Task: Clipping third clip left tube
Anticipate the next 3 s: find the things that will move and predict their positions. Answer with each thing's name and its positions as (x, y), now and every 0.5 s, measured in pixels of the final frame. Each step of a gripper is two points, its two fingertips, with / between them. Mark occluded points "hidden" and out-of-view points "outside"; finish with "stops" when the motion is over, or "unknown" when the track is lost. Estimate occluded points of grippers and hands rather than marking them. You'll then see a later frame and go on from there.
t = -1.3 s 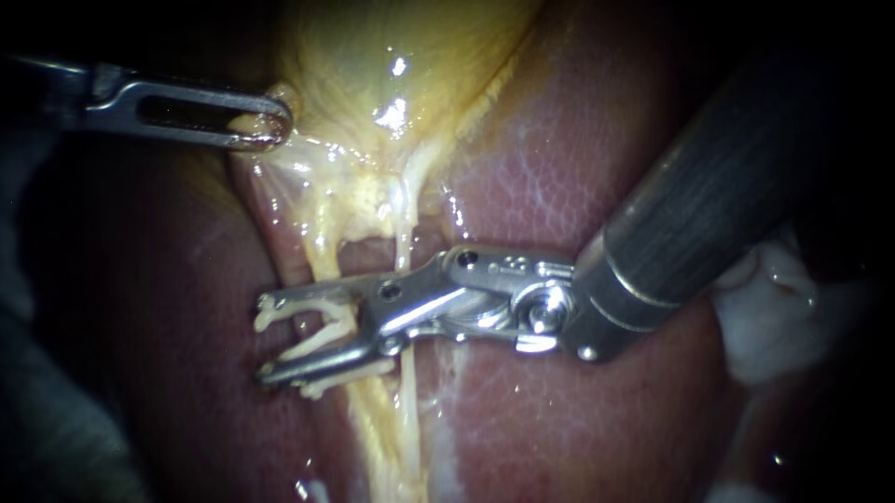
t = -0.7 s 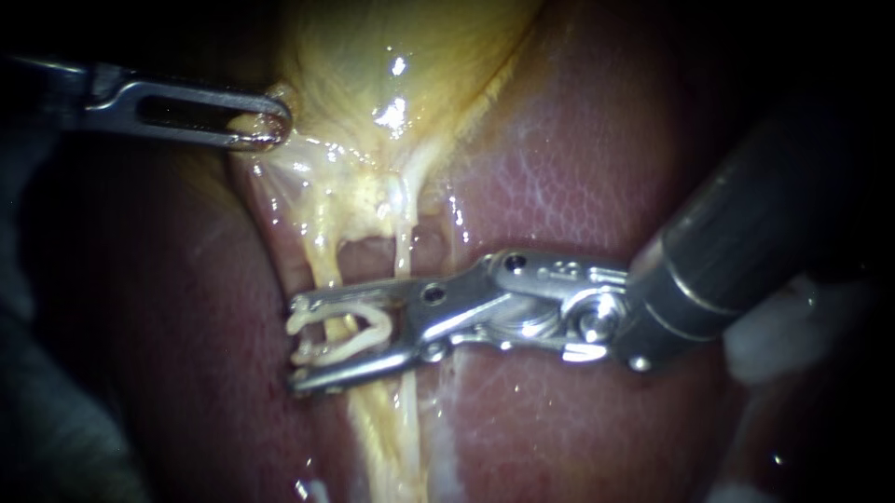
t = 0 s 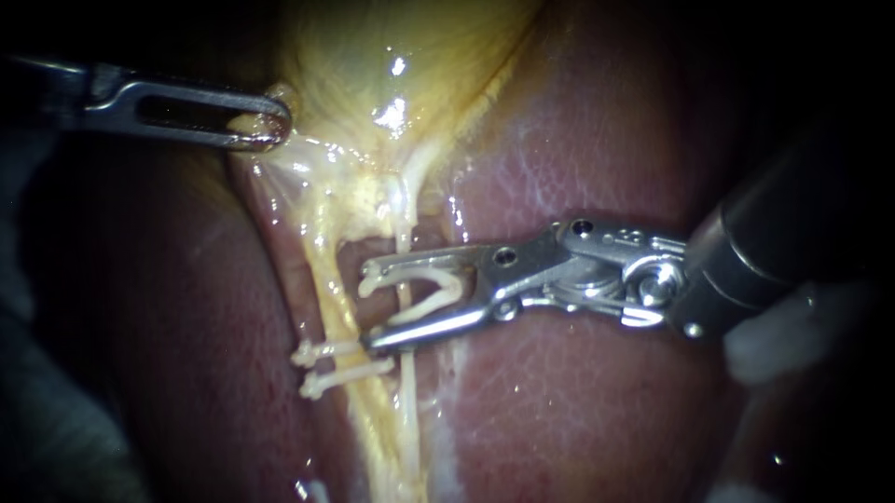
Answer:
white surgical clip: (413, 296) (411, 284) (389, 291) (349, 307) (316, 306) (312, 291) (312, 286)
right gripper: (364, 268)/(362, 341) (364, 255)/(366, 326) (341, 266)/(343, 331) (297, 284)/(307, 348) (262, 284)/(280, 345) (257, 270)/(269, 328) (255, 276)/(260, 307)

